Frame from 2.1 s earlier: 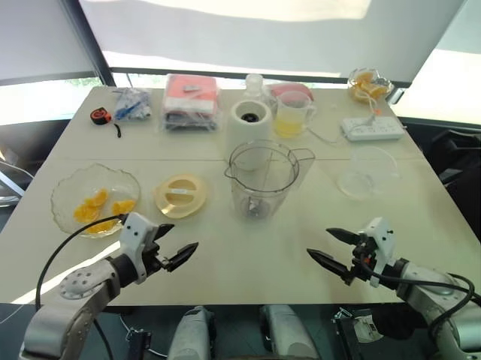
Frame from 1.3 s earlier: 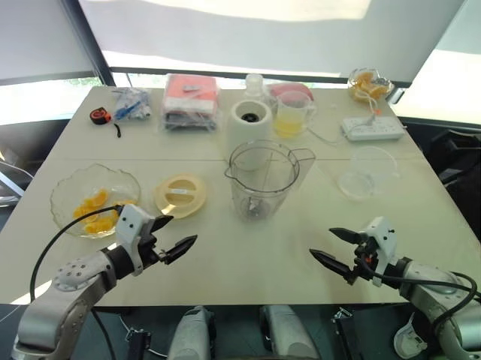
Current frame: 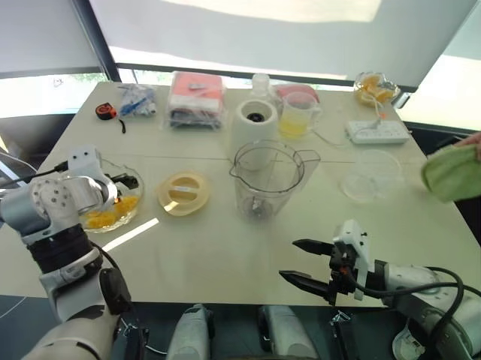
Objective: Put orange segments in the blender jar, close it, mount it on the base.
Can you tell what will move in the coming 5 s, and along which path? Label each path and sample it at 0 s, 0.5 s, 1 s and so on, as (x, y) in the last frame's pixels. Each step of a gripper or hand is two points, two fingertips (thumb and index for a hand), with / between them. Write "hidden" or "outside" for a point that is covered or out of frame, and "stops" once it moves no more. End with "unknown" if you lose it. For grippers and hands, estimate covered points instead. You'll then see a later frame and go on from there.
orange segment: (126, 205) (128, 205) (128, 205) (127, 204) (126, 204) (124, 205) (125, 205) (125, 206) (115, 193) (129, 138) (271, 117)
green cloth: (453, 173) (425, 169) (425, 169) (425, 170) (426, 170) (425, 169) (425, 169) (425, 169) (425, 170) (425, 170) (419, 165)
left gripper: (105, 175)/(138, 182) (110, 180)/(143, 188) (107, 185)/(141, 193) (106, 186)/(138, 192) (105, 187)/(135, 191) (100, 184)/(128, 190) (105, 187)/(132, 196) (113, 192)/(139, 200) (114, 186)/(127, 191) (136, 134)/(146, 143) (272, 111)/(277, 126)
right gripper: (279, 272)/(292, 242) (280, 268)/(293, 240) (278, 268)/(292, 239) (278, 266)/(292, 238) (277, 264)/(292, 236) (275, 262)/(290, 234) (275, 261)/(290, 233) (275, 259)/(290, 231) (277, 254)/(293, 227) (294, 238)/(313, 220) (326, 219)/(352, 213)
human hand: (478, 157)/(455, 146) outside outside outside outside outside outside (456, 166)/(450, 163) (448, 161)/(441, 155) (447, 158)/(438, 152) (442, 154)/(432, 148)

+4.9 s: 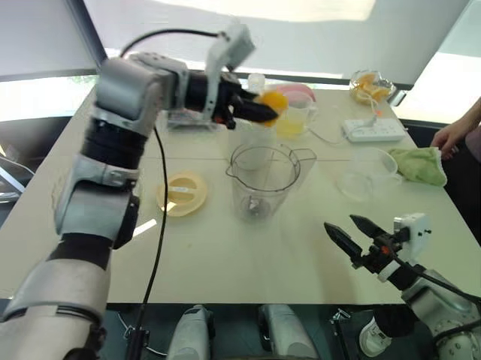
orange segment: (271, 107) (271, 155) (256, 194) (256, 194) (256, 194) (256, 194) (257, 194) (256, 194) stops
green cloth: (419, 165) (419, 165) (417, 164) (417, 164) (417, 164) (418, 164) (419, 165) (417, 164) (411, 160) stops
left gripper: (272, 101)/(278, 116) (274, 148)/(275, 164) (265, 106)/(282, 132) (219, 138)/(237, 165) (195, 165)/(215, 193) (190, 171)/(210, 199) (190, 175)/(210, 203) (195, 177)/(213, 209) (195, 182)/(213, 212) stops
right gripper: (324, 222)/(349, 215) (332, 208)/(361, 202) (324, 205)/(351, 197) (318, 196)/(343, 186) (306, 187)/(329, 175) (293, 183)/(315, 170) (286, 184)/(308, 171) (334, 205)/(364, 198) (368, 190)/(397, 185) (377, 181)/(407, 177) (382, 174)/(402, 171)
human hand: (442, 155)/(432, 148) (442, 153)/(432, 146) (440, 152)/(429, 146) (439, 148)/(430, 143) (441, 146)/(431, 142) (441, 145)/(432, 142) (436, 147)/(427, 145) (431, 147)/(422, 145) (424, 146)/(414, 142) stops

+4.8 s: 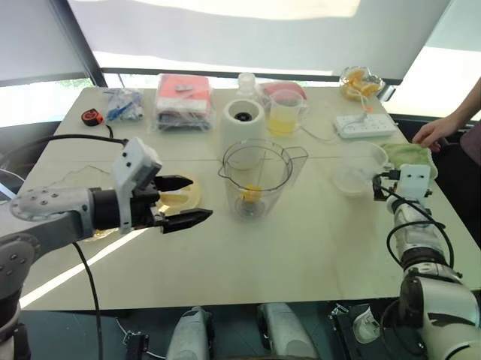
clear measuring cup of water: (361, 169) (362, 168) (368, 133) (360, 85) (323, 72) (300, 82) (291, 97) (289, 104) (324, 73) (343, 93) (355, 128)
left gripper: (193, 182)/(213, 211) (195, 181)/(216, 211) (191, 175)/(211, 205) (188, 171)/(207, 201) (181, 169)/(201, 197) (182, 168)/(202, 195) (184, 167)/(203, 194) (185, 164)/(204, 192) (188, 164)/(207, 191) (191, 165)/(210, 191) (193, 166)/(213, 192)
right gripper: (377, 175)/(406, 172) (389, 173)/(397, 171) (398, 136)/(406, 134) (394, 80)/(402, 78) (354, 51)/(361, 47) (328, 51)/(336, 46) (318, 60)/(324, 53) (313, 66)/(314, 56) (355, 61)/(361, 53) (372, 91)/(380, 85) (380, 129)/(389, 126)
human hand: (422, 146)/(413, 142) (422, 146)/(413, 142) (434, 140)/(426, 138) outside outside (470, 162)/(460, 151) outside outside outside outside outside

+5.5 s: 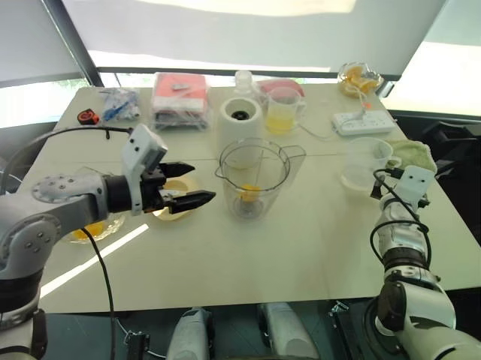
orange segment: (250, 193) (253, 193) (253, 193) (253, 193) (253, 193) (251, 193) (253, 193) (254, 193) (258, 194) stops
clear blender jar: (253, 178) (257, 178) (257, 178) (257, 178) (257, 178) (255, 178) (257, 178) (259, 178) (263, 179) stops
cream blender lid: (174, 197) (177, 196) (177, 196) (177, 196) (177, 196) (177, 196) (178, 195) (179, 195) (183, 194) (185, 194) (191, 190)
clear measuring cup of water: (367, 164) (373, 172) (374, 172) (373, 171) (374, 171) (373, 171) (375, 172) (377, 174) (381, 177) (383, 180) (382, 181)
green cloth: (409, 157) (413, 160) (414, 160) (414, 160) (413, 159) (413, 160) (415, 161) (417, 162) (422, 166) (425, 169) (423, 170)
left gripper: (195, 168)/(216, 193) (198, 172)/(218, 196) (191, 174)/(208, 202) (186, 179)/(202, 207) (185, 181)/(202, 210) (179, 181)/(195, 209) (166, 177)/(182, 204) (153, 173)/(169, 199) (157, 171)/(169, 194) (173, 179)/(176, 199) (187, 183)/(187, 193)
right gripper: (388, 168)/(398, 166) (376, 190)/(412, 186) (338, 173)/(373, 164) (303, 183)/(332, 167) (282, 188)/(307, 171) (276, 190)/(301, 173) (282, 207)/(305, 190) (287, 224)/(309, 206) (295, 240)/(316, 219) (289, 249)/(311, 224) (289, 249)/(311, 224)

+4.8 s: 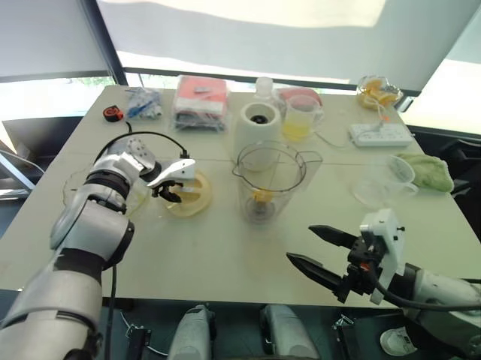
orange segment: (262, 195) (260, 195) (260, 195) (260, 195) (260, 195) (262, 194) (260, 195) (261, 195) (259, 197) (265, 194) (271, 191)
cream blender lid: (186, 194) (212, 163) (248, 119) (275, 104) (272, 128) (271, 148) (268, 162) (266, 162) (259, 168) (266, 164) (273, 161)
left gripper: (183, 184)/(181, 201) (207, 155)/(206, 167) (240, 109)/(238, 125) (265, 92)/(263, 110) (265, 115)/(260, 131) (265, 137)/(260, 151) (264, 149)/(258, 162) (262, 151)/(257, 164) (253, 158)/(253, 172) (252, 126)/(257, 147) (251, 95)/(262, 122)
right gripper: (286, 254)/(308, 227) (294, 230)/(318, 209) (302, 199)/(329, 184) (301, 182)/(329, 171) (287, 175)/(315, 164) (293, 176)/(307, 165) (296, 178)/(303, 171) (295, 180)/(302, 174) (290, 184)/(298, 181) (297, 183)/(306, 180) (305, 182)/(313, 179)
human hand: outside outside outside (468, 168)/(459, 165) (456, 161)/(449, 156) (450, 158)/(442, 153) (447, 158)/(438, 153) (443, 157)/(434, 152) (437, 157)/(427, 153) (442, 156)/(431, 152) (446, 156)/(435, 152)

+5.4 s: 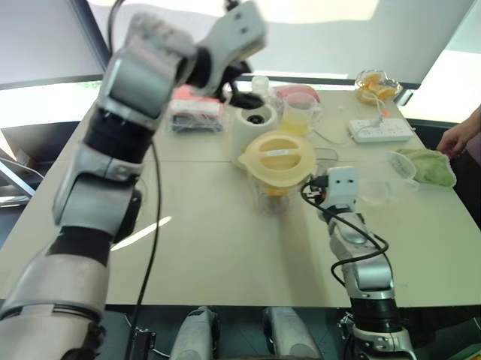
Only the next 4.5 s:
orange segment: (277, 189) (296, 127) (273, 81) (257, 87) (256, 87) (256, 86) (256, 87) (256, 94) (257, 97) (256, 99)
clear blender jar: (280, 175) (302, 105) (279, 57) (262, 66) (260, 66) (259, 66) (258, 68) (256, 75) (257, 78) (256, 79)
cream blender lid: (279, 157) (310, 70) (289, 11) (266, 22) (263, 21) (262, 21) (259, 25) (258, 34) (258, 38) (257, 41)
left gripper: (250, 69)/(265, 103) (185, 140)/(205, 160) (193, 146)/(218, 162) stops
right gripper: (310, 182)/(319, 178) (334, 110)/(341, 104) (314, 61)/(320, 56) (291, 68)/(297, 62) (289, 67)/(295, 61) (289, 67)/(296, 61) (288, 69)/(294, 63) (286, 76)/(293, 71) (285, 81)/(294, 75) (284, 85)/(295, 78)

